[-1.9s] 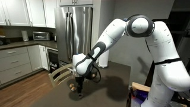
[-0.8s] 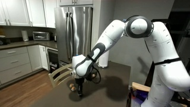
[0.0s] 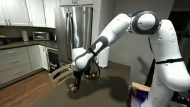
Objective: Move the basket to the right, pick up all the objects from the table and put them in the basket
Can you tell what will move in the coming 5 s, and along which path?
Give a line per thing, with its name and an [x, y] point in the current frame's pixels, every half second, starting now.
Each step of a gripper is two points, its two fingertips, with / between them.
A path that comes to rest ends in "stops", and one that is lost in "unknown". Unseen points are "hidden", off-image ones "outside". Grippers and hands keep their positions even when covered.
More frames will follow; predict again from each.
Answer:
small orange-topped cup: [77, 87] [77, 78] [78, 75] [80, 71] [82, 67] [85, 66] [86, 70] [87, 74] stops
gripper: [79, 88]/[78, 89] [79, 79]/[78, 80] [79, 75]/[79, 76] [81, 71]/[80, 72] [83, 68]/[82, 69] [86, 67]/[85, 67] [88, 66]/[87, 66] [89, 66]/[86, 67] [88, 67]/[81, 68] [84, 72]/[78, 75] [83, 78]/[77, 82]

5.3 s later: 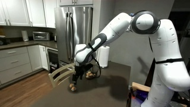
gripper: [81, 80]/[76, 84] [77, 79]/[71, 83] [76, 79]/[70, 83] [76, 80]/[71, 85] [76, 83]/[70, 88] [74, 86]/[70, 90] [72, 88]/[71, 89] [72, 88]/[71, 89] [72, 86]/[70, 88] [73, 83]/[68, 87] [73, 83]/[68, 88]

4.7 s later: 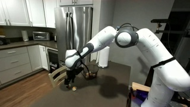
small orange-topped cup: [69, 86] [69, 86] [69, 86] [69, 86] [68, 85] [67, 82] [69, 79] [73, 76] [76, 73] [79, 69] [82, 67]
gripper: [73, 83]/[68, 87] [73, 84]/[68, 89] [71, 85]/[67, 90] [70, 86]/[68, 88] [69, 86]/[67, 87] [68, 84]/[67, 85] [70, 79]/[69, 79] [74, 75]/[73, 76] [77, 73]/[76, 74] [80, 70]/[79, 71] [83, 68]/[82, 68]

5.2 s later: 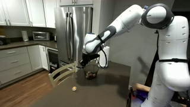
small orange-topped cup: [83, 67] [85, 67] [87, 66] [88, 68] [91, 75] stops
gripper: [84, 68]/[83, 68] [86, 68]/[85, 69] [88, 68]/[87, 68] [90, 67]/[87, 68] [91, 66]/[86, 67] [89, 67]/[82, 69] [87, 71]/[81, 74] [86, 76]/[81, 81] [85, 79]/[81, 85] [82, 80]/[78, 86] [79, 79]/[76, 85]

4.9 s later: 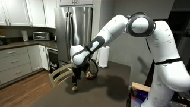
small orange-topped cup: [74, 89] [74, 89] [74, 89] [74, 89] [74, 89] [74, 89] [73, 88] [73, 83] [74, 77] [75, 72] [77, 70]
gripper: [80, 79]/[76, 85] [78, 80]/[75, 86] [78, 83]/[75, 89] [77, 85]/[74, 91] [76, 86]/[74, 92] [75, 88]/[74, 91] [74, 88]/[73, 91] [73, 83]/[72, 85] [75, 76]/[73, 78] [76, 72]/[75, 74] [79, 70]/[77, 71]

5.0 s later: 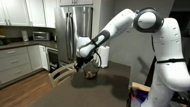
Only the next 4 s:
small orange-topped cup: [77, 70] [80, 69] [84, 68] [86, 67] [88, 69] [91, 77] stops
gripper: [79, 70]/[77, 71] [83, 69]/[81, 70] [85, 69]/[83, 70] [88, 68]/[86, 69] [90, 66]/[88, 67] [92, 65]/[88, 66] [93, 64]/[87, 65] stops

